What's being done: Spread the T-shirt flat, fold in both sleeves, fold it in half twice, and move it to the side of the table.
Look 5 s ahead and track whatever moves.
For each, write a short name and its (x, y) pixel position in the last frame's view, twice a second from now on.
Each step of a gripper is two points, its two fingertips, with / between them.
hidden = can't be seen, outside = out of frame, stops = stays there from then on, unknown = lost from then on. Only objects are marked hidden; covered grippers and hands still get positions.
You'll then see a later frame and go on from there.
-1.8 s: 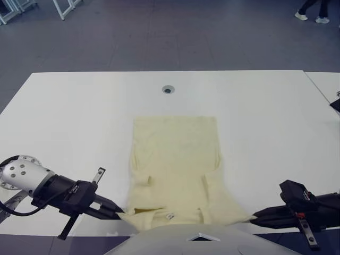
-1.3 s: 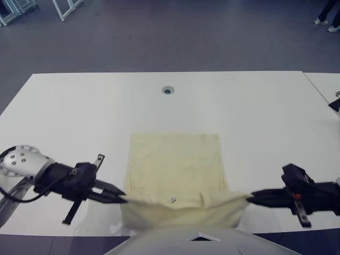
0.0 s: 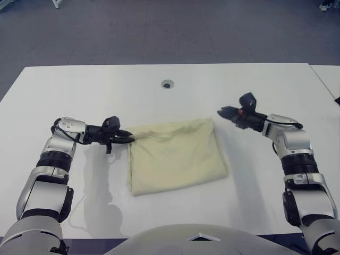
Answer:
pale yellow T-shirt: (176, 157) (174, 155) (174, 152) (173, 148) (174, 147) (177, 147) (179, 147) (177, 150) (174, 152) stops
left gripper: (133, 134)/(135, 140) (134, 100)/(142, 113) (136, 107)/(146, 125) (139, 113)/(150, 136) (139, 118)/(148, 143) (138, 122)/(144, 148) (137, 126)/(140, 153) (156, 105)/(145, 132) (162, 93)/(146, 120) (138, 104)/(140, 131) (130, 131)/(135, 160)
right gripper: (221, 108)/(217, 112) (211, 122)/(206, 128) (214, 119)/(206, 132) (218, 116)/(205, 136) (220, 113)/(208, 135) (223, 108)/(212, 132) (225, 104)/(216, 129) (217, 125)/(207, 152) (213, 146)/(205, 175) (218, 158)/(218, 187) (215, 154)/(221, 183)

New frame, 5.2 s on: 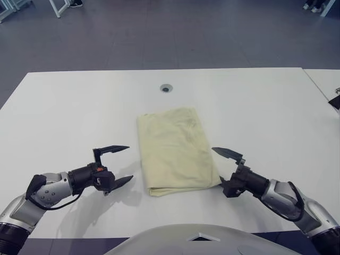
pale yellow T-shirt: (176, 154) (176, 154) (178, 154) (175, 152) (174, 152) (177, 158) (180, 164) (180, 189) (182, 175) (178, 170) (179, 165)
left gripper: (130, 147)/(133, 175) (141, 166)/(135, 194) (149, 167)/(142, 195) (152, 169)/(145, 194) (152, 173)/(145, 194) (148, 180)/(143, 193) (144, 187)/(141, 193) (132, 216)/(131, 222) (140, 161)/(140, 166) (135, 164)/(136, 169) (141, 150)/(142, 157)
right gripper: (211, 148)/(219, 177) (198, 161)/(215, 184) (198, 175)/(213, 186) (194, 167)/(204, 177) (193, 165)/(200, 174) (200, 178)/(205, 187) (208, 191)/(210, 199) (219, 209)/(221, 215) (208, 151)/(207, 158) (197, 140)/(201, 146) (200, 135)/(199, 142)

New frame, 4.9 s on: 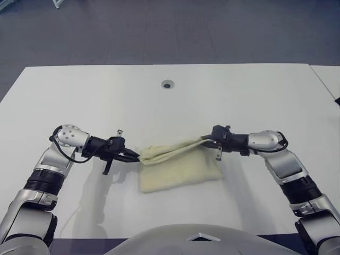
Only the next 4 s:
pale yellow T-shirt: (180, 166) (178, 163) (178, 162) (179, 162) (180, 162) (202, 152) (238, 136) (275, 120) (275, 120)
left gripper: (140, 156)/(140, 160) (145, 126)/(149, 141) (144, 107)/(152, 127) (138, 95)/(151, 117) (132, 83)/(150, 107) (130, 79)/(151, 104) (132, 81)/(153, 106) (133, 83)/(155, 107) (128, 76)/(156, 90)
right gripper: (200, 138)/(201, 144) (199, 124)/(192, 136) (196, 126)/(189, 139) (192, 138)/(187, 150) (188, 151)/(186, 161) (213, 143)/(208, 148) (258, 121)/(244, 120) (303, 100)/(280, 92) (260, 102)/(234, 104)

